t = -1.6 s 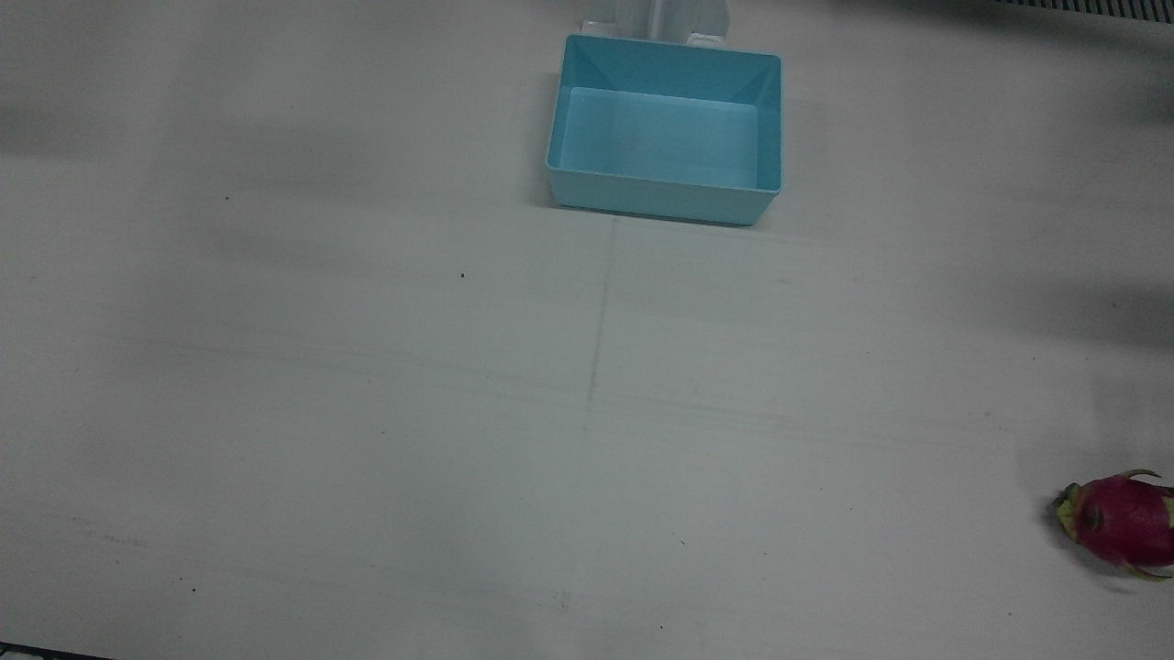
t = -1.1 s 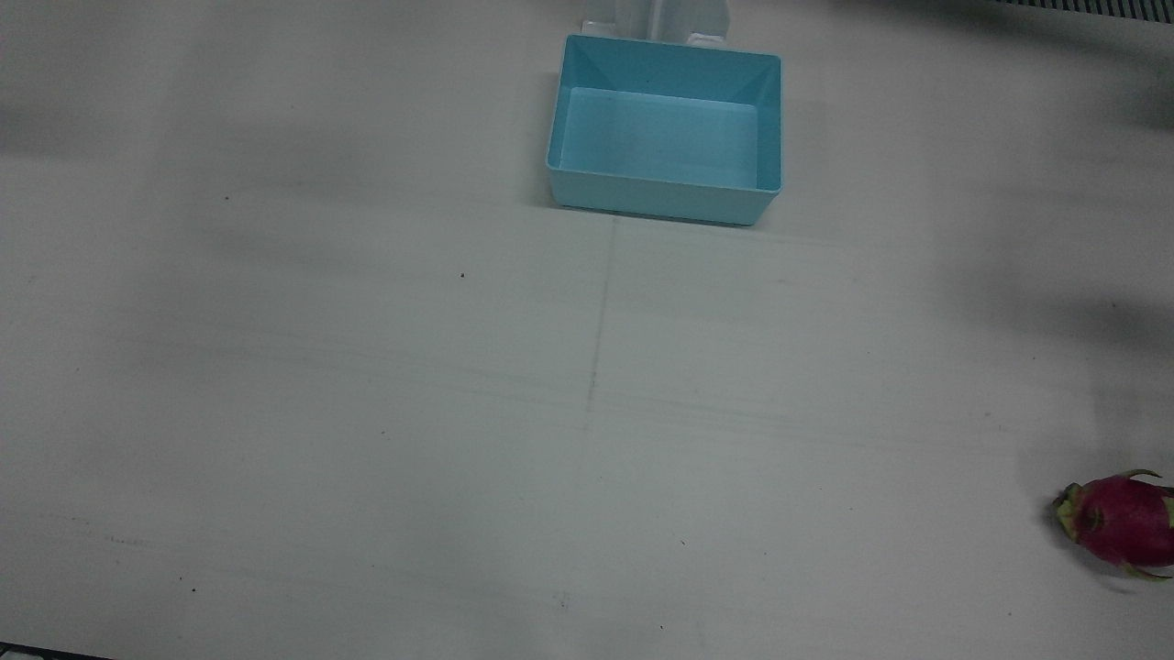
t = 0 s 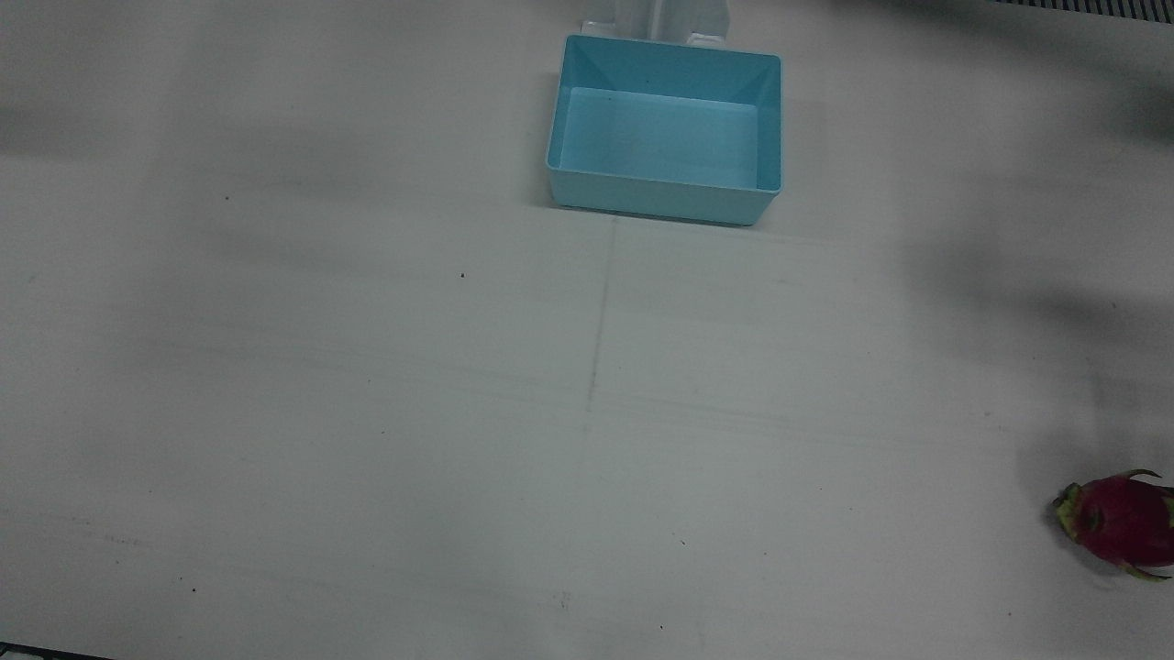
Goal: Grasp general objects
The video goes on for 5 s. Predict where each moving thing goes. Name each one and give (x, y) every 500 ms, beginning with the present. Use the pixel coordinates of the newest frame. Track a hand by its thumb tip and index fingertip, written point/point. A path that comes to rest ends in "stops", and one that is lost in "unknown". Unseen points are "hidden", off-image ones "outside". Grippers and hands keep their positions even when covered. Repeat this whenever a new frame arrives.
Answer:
white five-fingered robot hand: outside outside outside (1167, 361)/(1172, 556) (1149, 369)/(1172, 566) (1125, 380)/(1172, 581) (1129, 401)/(1172, 605) (1121, 409)/(1171, 616) (1106, 409)/(1167, 619) (1096, 412)/(1165, 624) (1098, 423)/(1164, 632)

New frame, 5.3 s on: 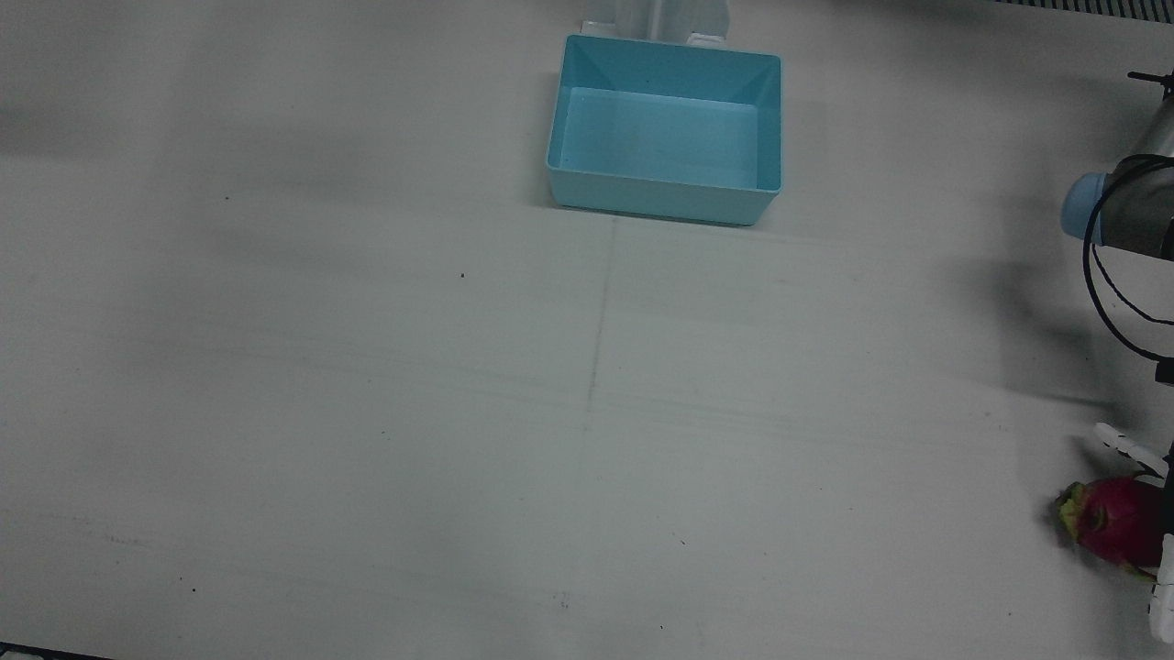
pink dragon fruit: (1128, 521) (1128, 521) (1128, 521) (1128, 521) (1128, 521) (1128, 521) (1132, 516) (1138, 510) (1143, 503) (1166, 477) (1172, 443)
white five-fingered robot hand: (1099, 429)/(1163, 636) (1100, 432)/(1158, 639) (1101, 434)/(1154, 641) (1103, 437)/(1147, 641) (1104, 440)/(1129, 625) (1106, 443)/(1111, 609) (1109, 441)/(1112, 596) (1113, 439)/(1118, 583) (1117, 436)/(1123, 570) outside outside

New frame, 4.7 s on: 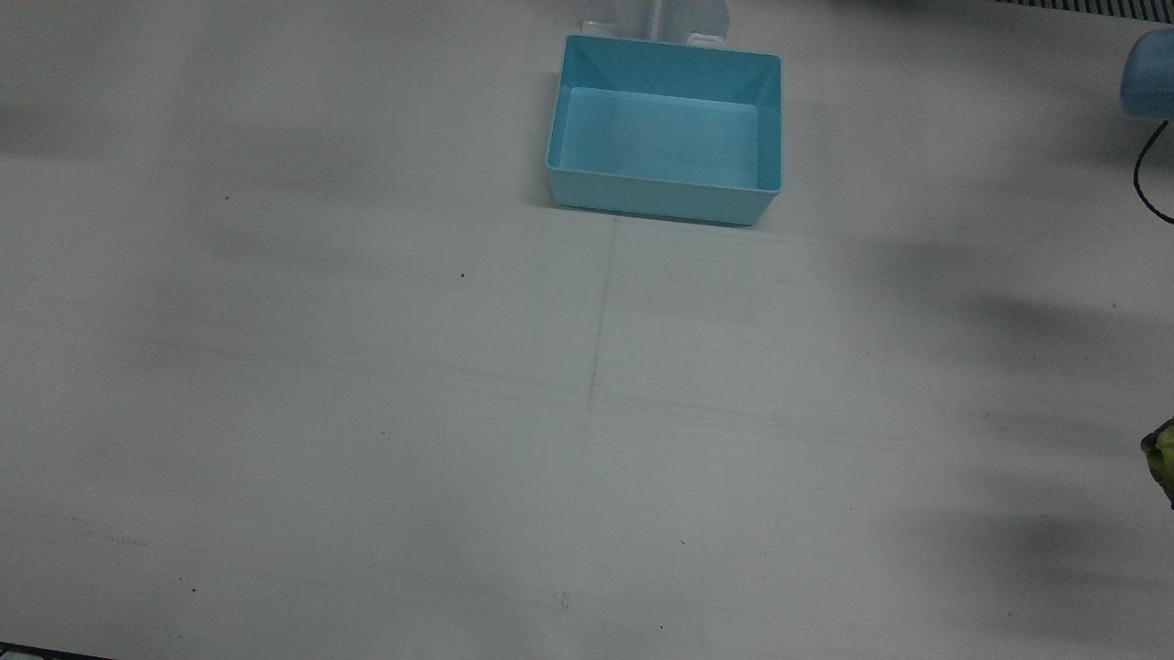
pink dragon fruit: (1172, 467) (1172, 428) (1172, 382) (1156, 280) (1084, 175) (1005, 74) (881, 38) (756, 1) (715, 2) (676, 5) (638, 7)
white five-fingered robot hand: outside outside outside (1117, 240)/(1101, 315) (1037, 148)/(1008, 190) (950, 57)/(909, 65) (830, 29)/(783, 33) (710, 1)/(657, 1) (671, 0)/(616, 0) (634, 0)/(577, 0) (597, 0)/(539, 0)

